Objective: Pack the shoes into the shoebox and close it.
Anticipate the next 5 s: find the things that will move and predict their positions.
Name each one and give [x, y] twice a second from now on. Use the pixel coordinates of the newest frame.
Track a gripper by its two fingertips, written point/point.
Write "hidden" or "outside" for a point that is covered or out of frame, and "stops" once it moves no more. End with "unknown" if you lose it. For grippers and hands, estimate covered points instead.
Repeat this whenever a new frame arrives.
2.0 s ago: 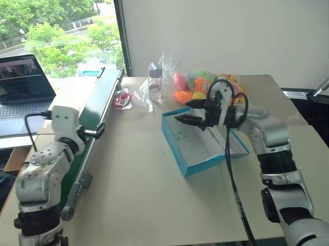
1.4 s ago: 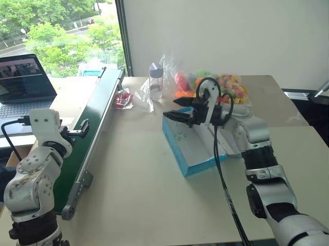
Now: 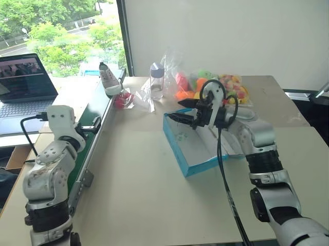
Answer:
grey shoe with white sole: [109, 80] [101, 95] [94, 110] [91, 124] [109, 98] [177, 86] [178, 89] [200, 105] [204, 137] [201, 137] [200, 137]
left gripper: [74, 117]/[99, 117] [82, 107]/[104, 106] [82, 112]/[103, 110] [85, 120]/[90, 118] [103, 97]/[108, 95] [167, 80]/[172, 82] [167, 86]/[172, 88] [144, 102]/[157, 107] [153, 97]/[167, 104] [142, 101]/[156, 107] [106, 104]/[125, 106]
right gripper: [167, 115]/[177, 103] [168, 116]/[178, 103] [164, 124]/[174, 108] [166, 123]/[175, 107] [167, 105]/[177, 95] [177, 81]/[182, 78] [180, 78]/[184, 76] [200, 98]/[203, 95] [200, 132]/[203, 129] [185, 129]/[192, 120] [167, 106]/[180, 95]

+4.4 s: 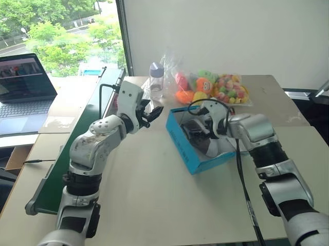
grey shoe with white sole: hidden hidden hidden [107, 75] [100, 89] [92, 106] [93, 111] [126, 82] [167, 76] [171, 78] [175, 81]
left gripper: [150, 100]/[163, 107] [109, 103]/[127, 105] [93, 110]/[114, 110] [82, 115]/[106, 116] [72, 118]/[96, 118] [70, 123]/[94, 123] [84, 121]/[95, 122] [121, 96]/[130, 97] [161, 91]/[172, 92] [161, 96]/[176, 98] [161, 100]/[179, 105]
right gripper: [189, 135]/[194, 127] [169, 105]/[182, 94] [160, 114]/[173, 101] [154, 124]/[165, 110] [151, 126]/[162, 112] [150, 127]/[161, 113] [152, 121]/[163, 109] [158, 92]/[169, 87] [177, 62]/[183, 60] [175, 70]/[180, 68] [174, 78]/[178, 76]

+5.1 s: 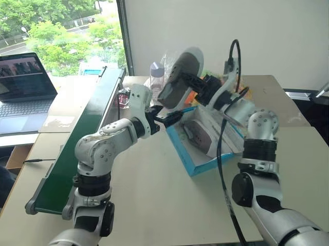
grey shoe with white sole: [200, 137] [200, 137] [202, 137] [198, 137] [201, 137] [200, 138] [198, 138] [197, 138] [193, 138] [192, 137] [198, 135]
grey shoe with white sole: [182, 78] [207, 99] [193, 131] [192, 142] [191, 146] [191, 146] [190, 146] [188, 147] [185, 147] [184, 146] [190, 145]
blue shoebox with hinged lid: [205, 139] [205, 139] [205, 139] [203, 139] [206, 139] [206, 139] [203, 140] [202, 140] [198, 140] [197, 137] [203, 129]
left gripper: [163, 107]/[184, 113] [150, 115]/[167, 127] [153, 114]/[170, 128] [152, 116]/[168, 130] [163, 121]/[177, 138] [167, 119]/[179, 137] [167, 113]/[178, 134] [167, 108]/[176, 130] [165, 110]/[175, 131] stops
right gripper: [180, 76]/[184, 74] [204, 99]/[206, 96] [194, 128]/[196, 125] [187, 140]/[189, 136] [186, 119]/[198, 109] [213, 135]/[221, 128] [228, 152]/[234, 148] [240, 163]/[242, 162] [230, 159]/[232, 157] [224, 149]/[226, 147] [233, 129]/[235, 127]

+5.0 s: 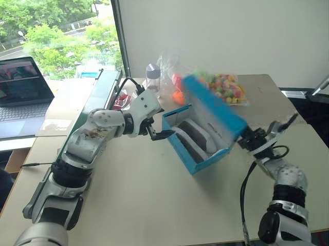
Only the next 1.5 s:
blue shoebox with hinged lid: [203, 129] [196, 137] stops
left gripper: [164, 110]/[175, 132] [164, 110]/[175, 132] [159, 110]/[172, 131] [156, 111]/[169, 131]
right gripper: [233, 129]/[235, 127] [200, 145]/[202, 143] [179, 139]/[181, 138] [189, 136]/[191, 134]

